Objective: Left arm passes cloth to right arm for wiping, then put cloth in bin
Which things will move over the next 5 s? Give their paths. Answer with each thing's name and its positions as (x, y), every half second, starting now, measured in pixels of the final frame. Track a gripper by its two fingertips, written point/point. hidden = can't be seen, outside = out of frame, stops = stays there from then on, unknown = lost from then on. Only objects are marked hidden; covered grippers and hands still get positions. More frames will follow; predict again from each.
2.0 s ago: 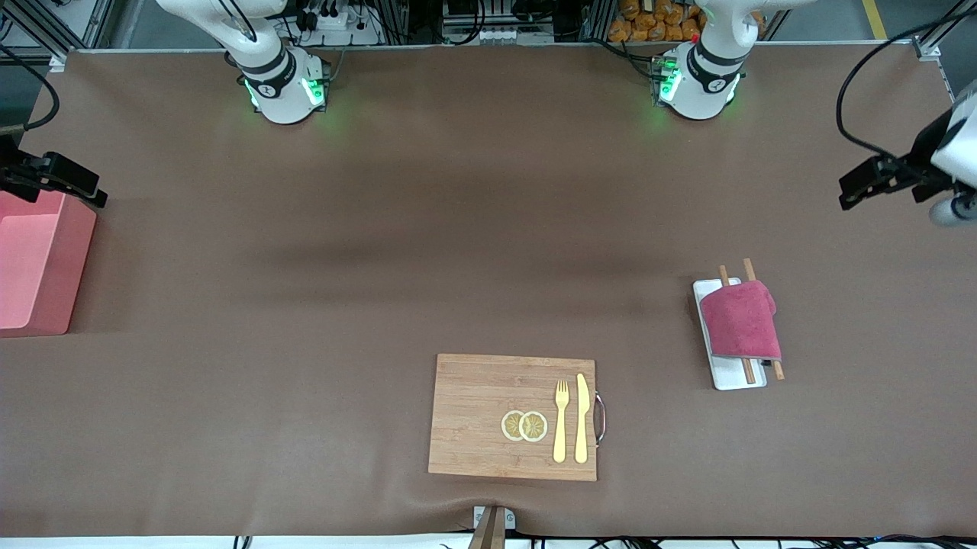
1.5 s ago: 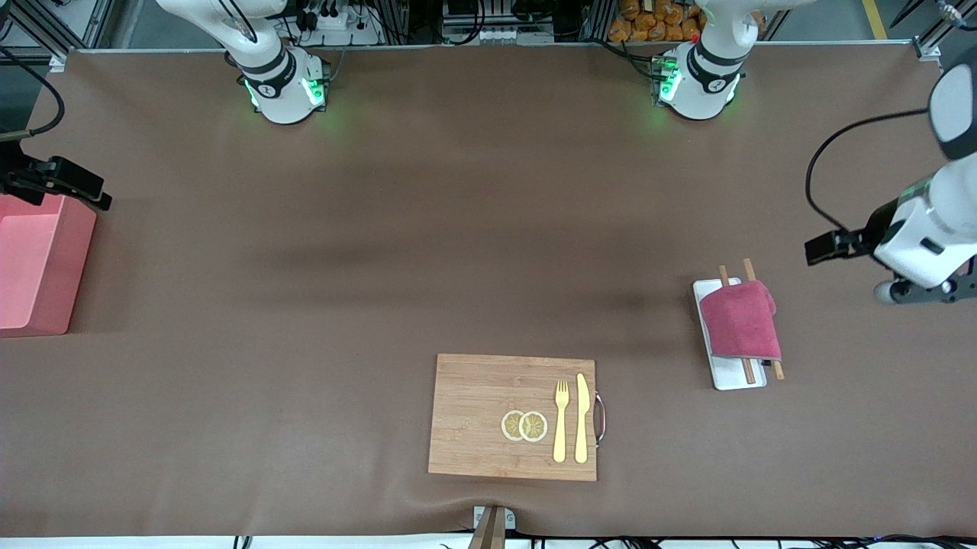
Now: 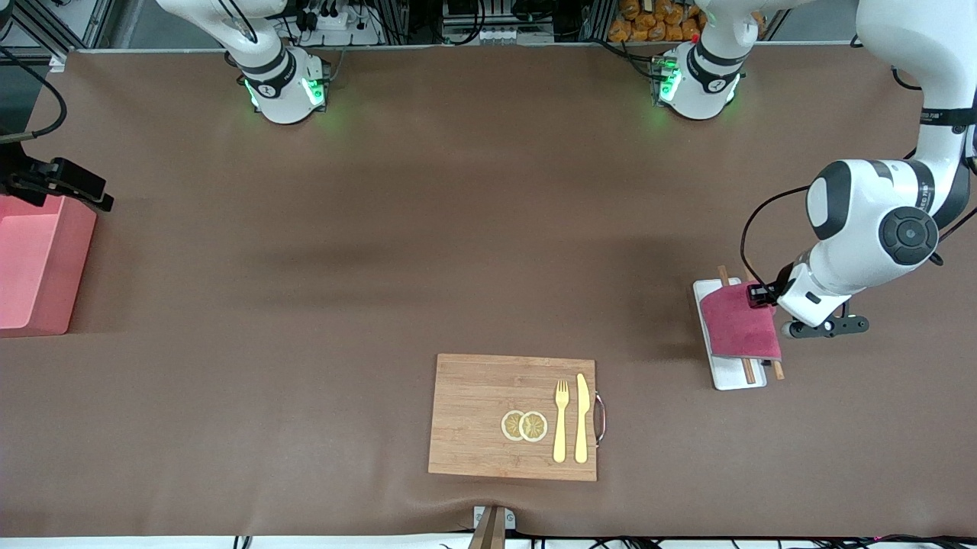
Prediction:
pink cloth: (740, 320) (740, 320) (742, 323) (737, 323) (688, 314) (597, 296) (510, 294) (446, 296) (426, 294) (410, 292) (353, 296)
robot's left gripper: (752, 304)/(773, 302) (756, 305)/(765, 304) (761, 307)/(763, 307) (754, 309)/(756, 309) (698, 294)/(700, 294) (601, 277)/(602, 277) (497, 274)/(499, 273) (436, 282)/(437, 281) (410, 284)/(411, 283) (402, 280)/(403, 278) (417, 297)/(424, 273)
robot's right gripper: (47, 201)/(109, 205) (47, 201)/(109, 205) (47, 201)/(109, 205) (47, 201)/(109, 205) (77, 215)/(137, 218) (180, 256)/(230, 255) (290, 271)/(330, 287) (359, 278)/(379, 312) (379, 276)/(396, 311) (391, 289)/(395, 294) (340, 301)/(341, 301)

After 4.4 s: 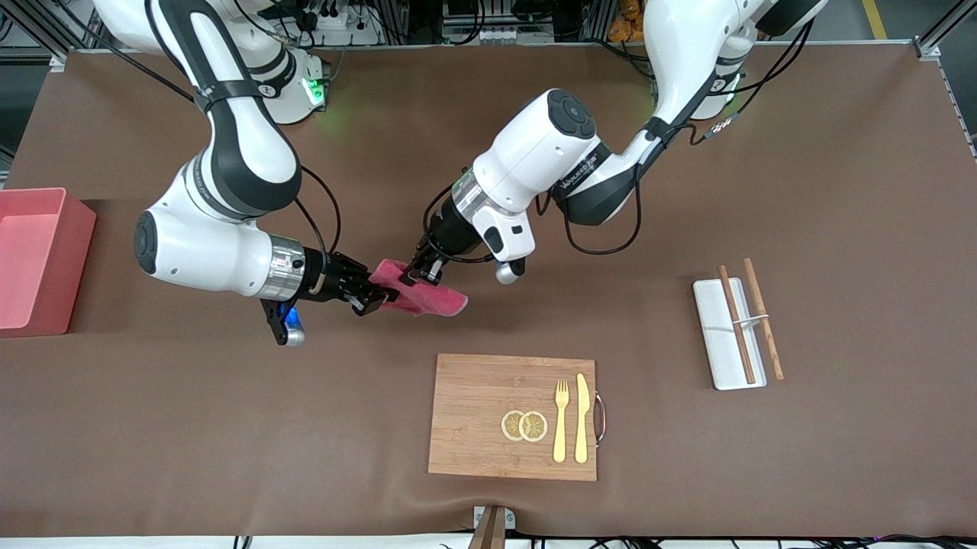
pink cloth: (417, 291) (372, 296) (241, 296) (87, 267) (124, 261) (224, 279) (268, 291) (209, 288) (124, 273) (58, 256) (91, 267)
robot's left gripper: (403, 281)/(404, 279) (408, 293)/(412, 274) (505, 289)/(537, 253) (621, 274)/(667, 247) (693, 248)/(746, 228) (743, 231)/(801, 218) (804, 215)/(866, 207) (812, 212)/(873, 203) (814, 205)/(875, 197) (824, 202)/(886, 193) (824, 202)/(885, 193)
robot's right gripper: (391, 286)/(397, 295) (354, 299)/(355, 300) (218, 303)/(219, 304) (62, 276)/(63, 276) (110, 270)/(112, 270) (238, 290)/(239, 289) (278, 304)/(278, 304) (193, 296)/(194, 296) (109, 287)/(110, 287) (22, 265)/(23, 264) (66, 270)/(67, 269)

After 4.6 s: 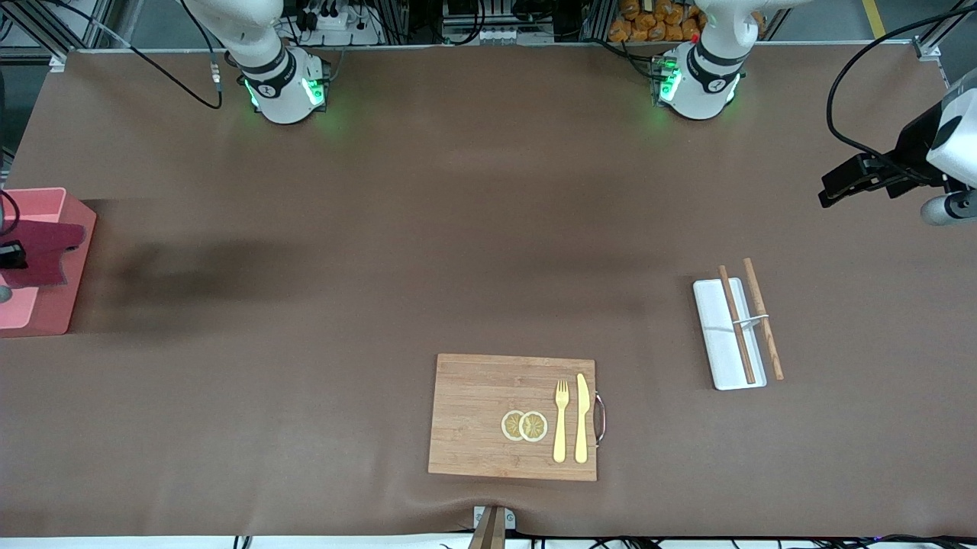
pink cloth: (40, 252) (110, 271) (176, 288) (262, 300) (322, 301) (274, 274) (162, 239) (48, 211) (19, 232) (10, 247) (18, 250)
robot's right gripper: (20, 263)/(22, 263) (79, 276)/(80, 276) (161, 301)/(162, 301) (249, 311)/(250, 310) (328, 313)/(329, 313) (262, 278)/(263, 278) (139, 241)/(141, 241) (19, 212)/(21, 212) outside outside outside

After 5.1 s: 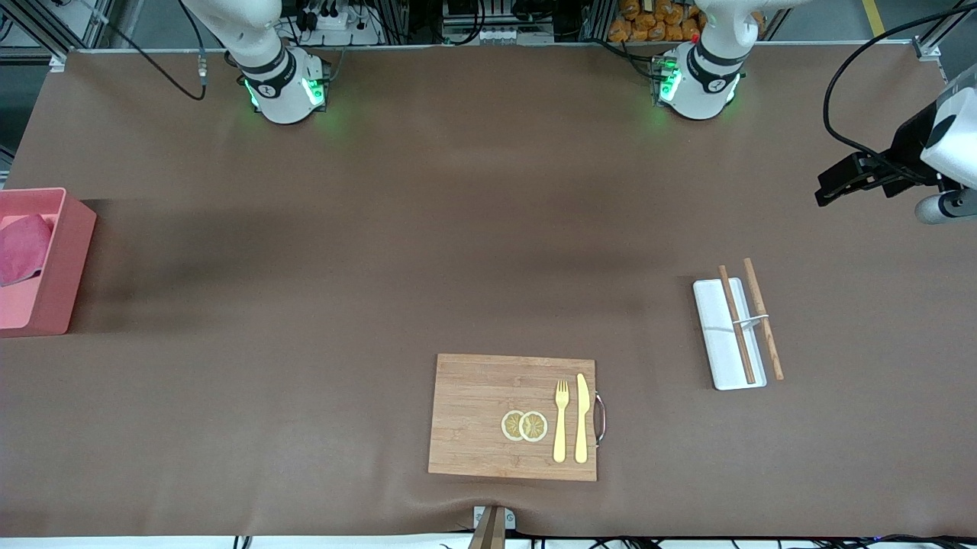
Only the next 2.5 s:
robot's left gripper: (820, 201)/(882, 192) (821, 200)/(883, 191) (823, 188)/(885, 178) (824, 179)/(886, 169) stops
robot's right gripper: outside (6, 255)/(70, 247) (79, 214)/(138, 212) (49, 186)/(108, 192) stops

